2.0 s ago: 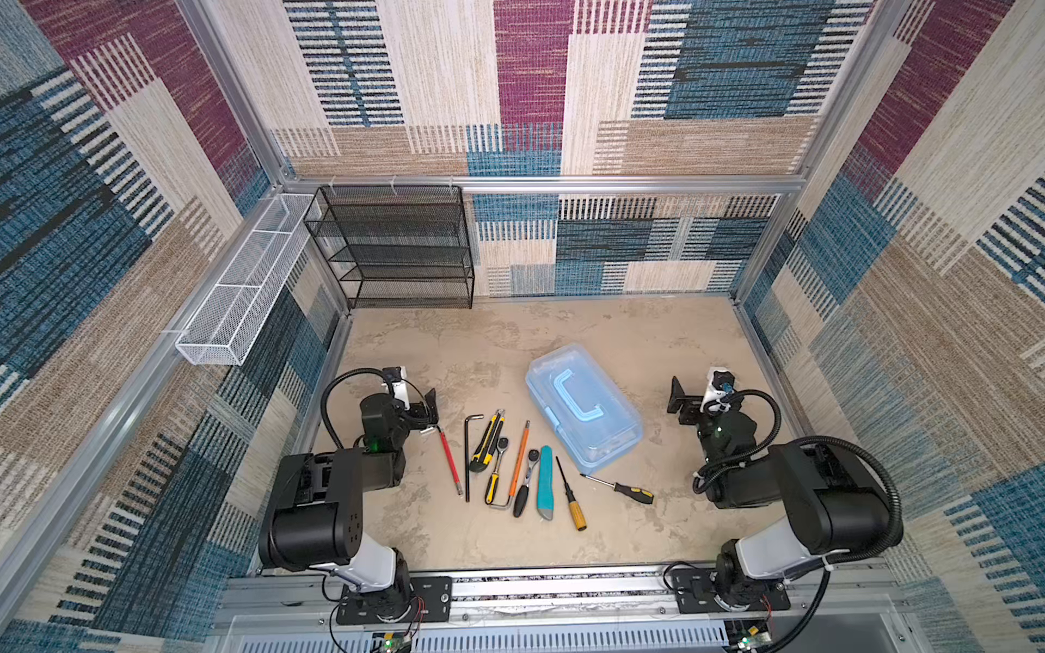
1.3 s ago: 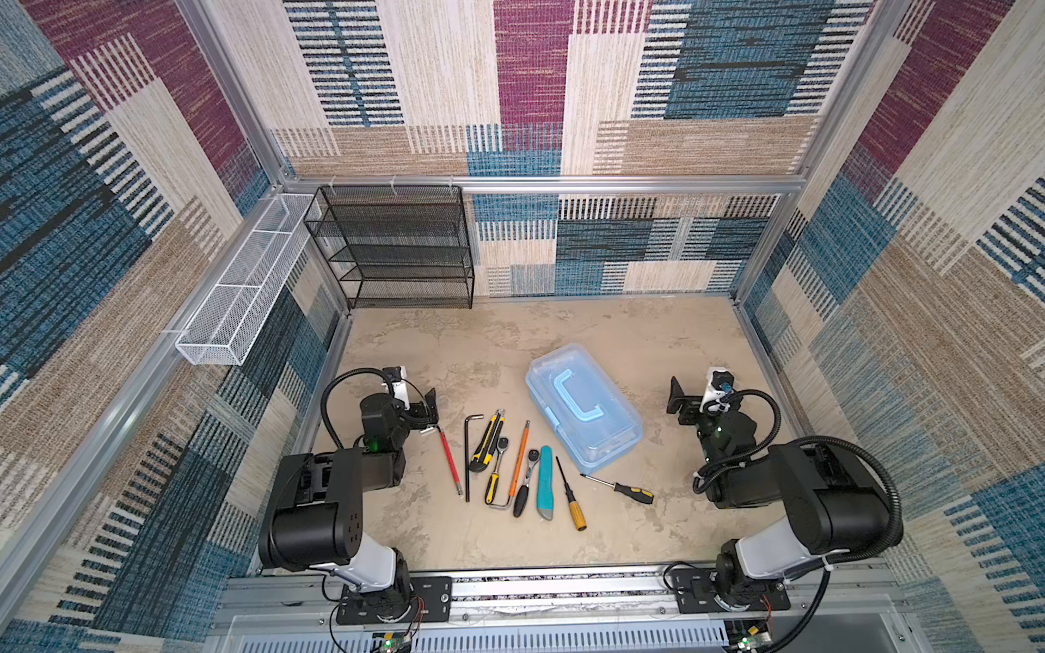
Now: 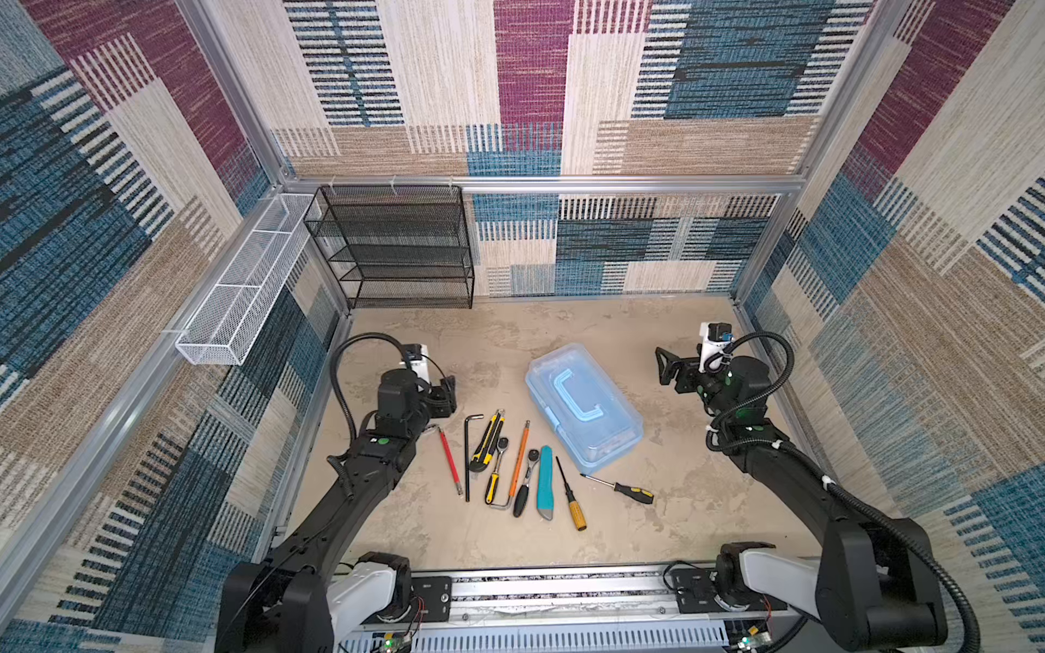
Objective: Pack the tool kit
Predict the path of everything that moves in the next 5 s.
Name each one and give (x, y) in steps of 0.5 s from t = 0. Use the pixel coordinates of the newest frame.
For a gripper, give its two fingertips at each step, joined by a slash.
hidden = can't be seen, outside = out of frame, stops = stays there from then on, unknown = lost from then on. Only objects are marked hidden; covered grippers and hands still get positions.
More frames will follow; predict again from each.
blue toolbox with clear lid: (583, 408) (584, 408) (585, 407) (590, 404) (604, 393) (606, 390) (603, 389) (601, 385) (598, 380) stops
robot's left gripper: (426, 381)/(454, 380) (494, 398)/(517, 404) (527, 424)/(546, 429) (543, 422)/(557, 427) (559, 403)/(571, 405) (557, 411)/(571, 411) (559, 416)/(573, 416) (557, 409)/(573, 406) (555, 399)/(571, 394) (559, 393)/(574, 385) (558, 392)/(572, 383)
robot's right gripper: (657, 349)/(695, 346) (597, 362)/(631, 349) (579, 387)/(612, 367) (580, 383)/(610, 366) (597, 372)/(627, 360) (603, 375)/(637, 363) (602, 377)/(628, 366) (598, 374)/(622, 364) (599, 365)/(623, 358) stops

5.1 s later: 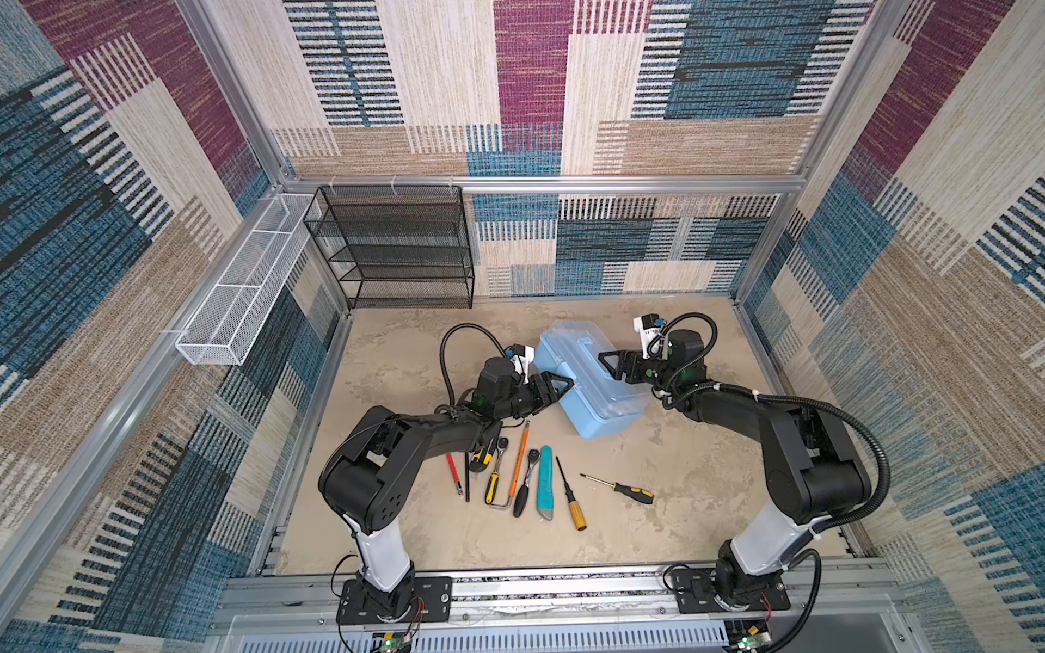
blue toolbox with clear lid: (593, 379) (591, 377) (591, 374) (591, 374) (590, 374) (589, 374) (586, 376) (579, 381) (575, 383) stops
robot's left gripper: (558, 391)/(572, 382) (562, 383)/(573, 372) (562, 381)/(572, 368) (562, 379)/(569, 364) (562, 378)/(565, 362) (561, 377)/(565, 361) (562, 374)/(565, 359) (570, 361)/(571, 349) (561, 361)/(562, 348) (545, 356)/(548, 342) (530, 369)/(542, 356)
robot's right gripper: (599, 362)/(619, 362) (600, 361)/(620, 362) (600, 359)/(619, 360) (600, 358)/(619, 360) (600, 358)/(618, 360) (599, 359)/(618, 361) (600, 359)/(618, 363) (598, 373)/(614, 377) (597, 374)/(614, 378) (598, 386)/(615, 392) (597, 385)/(614, 390)

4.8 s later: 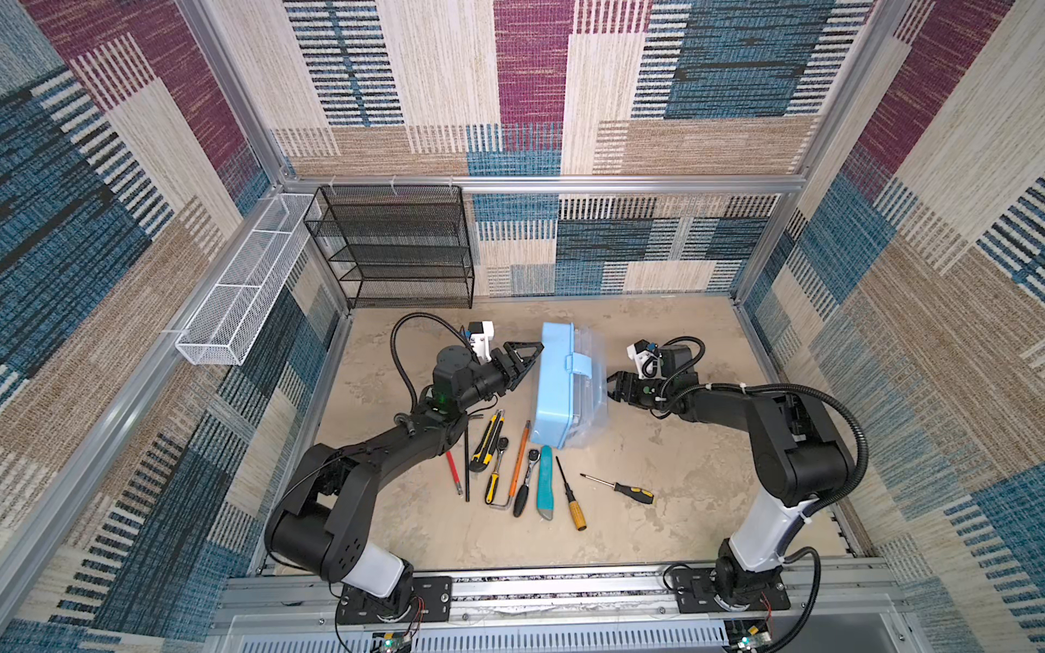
blue toolbox with clear lid: (568, 385) (568, 385) (585, 374) (588, 372) (582, 374) (583, 373) (589, 373) stops
robot's left gripper: (533, 360)/(542, 346) (535, 382)/(548, 370) (556, 386)/(570, 375) (565, 395)/(578, 384) (540, 394)/(556, 383) (536, 404)/(553, 393) (536, 403)/(554, 391) (522, 400)/(544, 389) (517, 400)/(540, 391) (515, 402)/(544, 394) (513, 401)/(551, 394)
robot's right gripper: (597, 386)/(615, 391) (596, 380)/(611, 386) (600, 363)/(615, 369) (604, 349)/(621, 352) (594, 359)/(616, 361) (594, 358)/(619, 358) stops

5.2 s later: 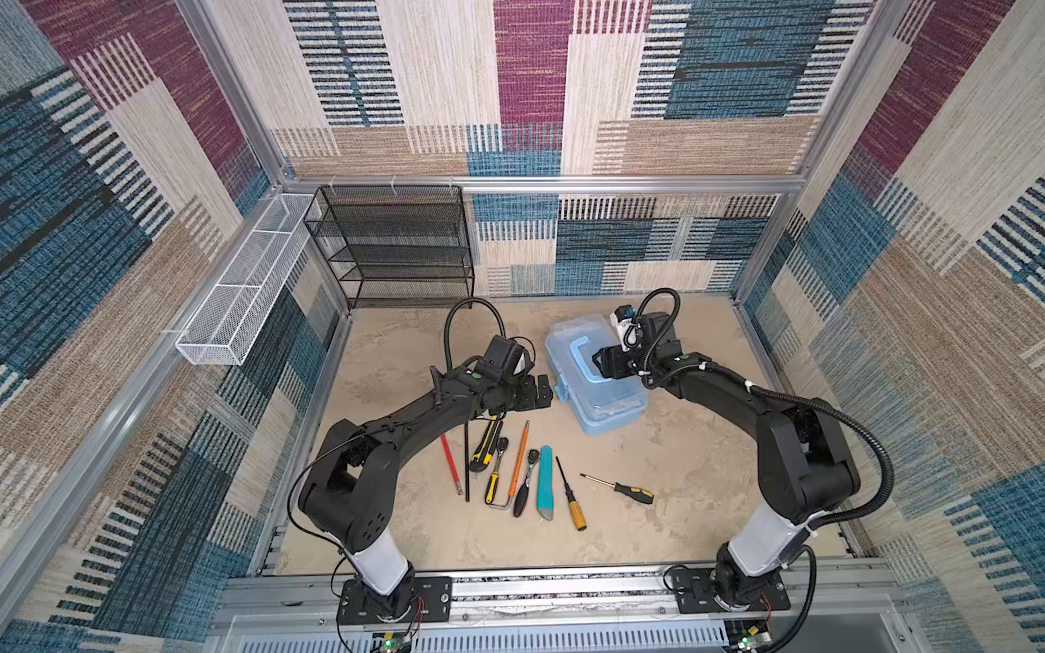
blue toolbox with clear lid: (596, 374) (593, 377) (591, 381) (589, 382) (586, 379) (581, 374) (572, 369) (558, 371) (554, 363) (551, 355) (553, 353)
robot's left gripper: (515, 401)/(552, 395) (523, 399)/(558, 393) (538, 392)/(567, 384) (562, 378)/(580, 368) (569, 368)/(580, 359) (575, 356)/(582, 349) (580, 343)/(584, 337) (585, 339)/(587, 336) (591, 334)/(593, 331) (600, 337)/(602, 335) (604, 345)/(612, 338)
robot's right gripper: (594, 360)/(620, 354) (597, 361)/(620, 357) (593, 359)/(613, 360) (592, 358)/(609, 362) (593, 356)/(609, 363) (599, 351)/(615, 361) (597, 343)/(618, 356) (598, 347)/(621, 358) (626, 343)/(657, 355) (648, 354)/(684, 367) (656, 363)/(694, 375)

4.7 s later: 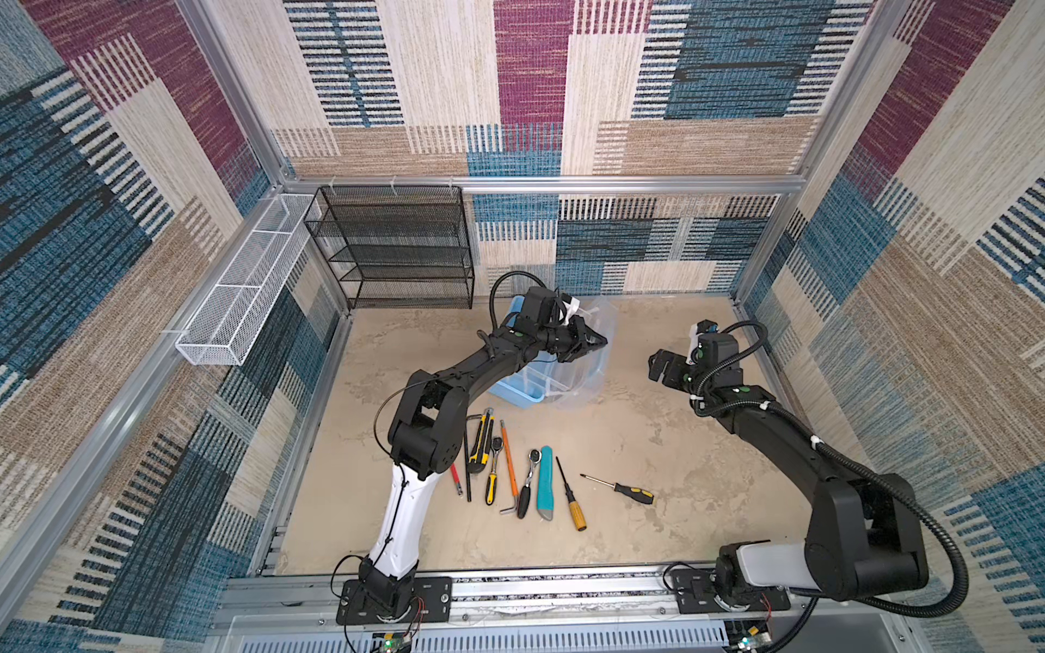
blue toolbox with clear lid: (552, 353) (554, 354) (551, 352) (549, 351) (550, 360) (551, 368) (549, 369) (551, 368) (567, 366) (583, 367) (592, 369)
robot's left gripper: (604, 342)/(606, 340) (605, 344)/(611, 339) (607, 338)/(609, 336) (600, 342)/(603, 341) (591, 353)/(606, 347) (579, 344)/(602, 338) (541, 359)/(566, 354) (550, 367)/(570, 363) (577, 367)/(594, 362) (606, 368)/(625, 362) (598, 360)/(625, 355)
robot's right gripper: (651, 358)/(688, 370) (655, 363)/(692, 375) (654, 363)/(691, 375) (654, 368)/(691, 379) (653, 372)/(691, 383) (646, 372)/(682, 382) (635, 372)/(664, 380) (629, 370)/(657, 380) (638, 373)/(670, 383) (668, 368)/(701, 382) (671, 370)/(702, 383)

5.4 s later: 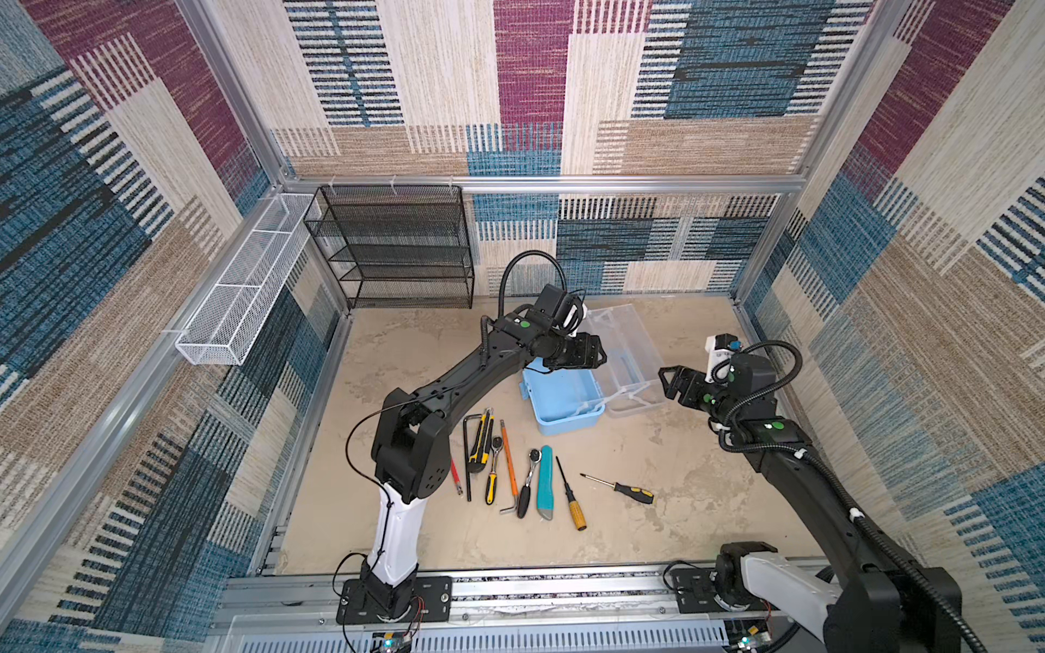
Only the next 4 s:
robot's left gripper: (579, 361)/(607, 360) (545, 369)/(575, 372) (517, 370)/(550, 374) (501, 382)/(534, 385) (501, 388)/(534, 391) (501, 393)/(533, 396) (498, 395)/(530, 399) (494, 397)/(527, 400) (491, 400)/(524, 403)
robot's right gripper: (660, 371)/(690, 380) (628, 409)/(658, 415) (607, 453)/(637, 456) (611, 479)/(647, 483) (612, 487)/(651, 494) (606, 494)/(644, 497) (606, 495)/(636, 496) (599, 489)/(623, 490) (600, 492)/(625, 491)

